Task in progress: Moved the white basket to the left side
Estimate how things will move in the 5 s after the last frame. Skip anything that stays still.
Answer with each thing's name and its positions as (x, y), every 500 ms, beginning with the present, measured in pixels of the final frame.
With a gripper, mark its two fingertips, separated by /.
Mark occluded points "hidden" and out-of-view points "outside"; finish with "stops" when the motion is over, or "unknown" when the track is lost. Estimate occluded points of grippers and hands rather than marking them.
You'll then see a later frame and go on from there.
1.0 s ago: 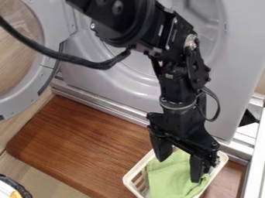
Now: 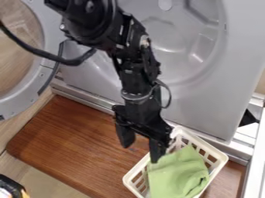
white basket: (176, 170) (176, 170) (176, 170) (185, 176) (178, 177) (133, 147) (94, 122) (88, 128) (92, 136) (92, 137) (92, 138)
green cloth: (177, 175) (177, 175) (178, 176) (187, 181) (180, 182) (136, 152) (98, 126) (93, 132) (96, 138) (95, 140) (95, 142)
blue cloth: hidden hidden hidden hidden hidden (126, 167) (98, 146) (92, 150) (96, 157) (97, 159) (99, 161)
black robot gripper: (127, 147)/(155, 162) (136, 155)/(161, 170) (142, 164)/(163, 181) (154, 171)/(163, 179) (148, 168)/(155, 174) (104, 142)/(111, 148) (70, 120)/(75, 125) (66, 128)/(72, 132) (70, 135)/(76, 139) (64, 133)/(85, 143) (61, 135)/(86, 144)

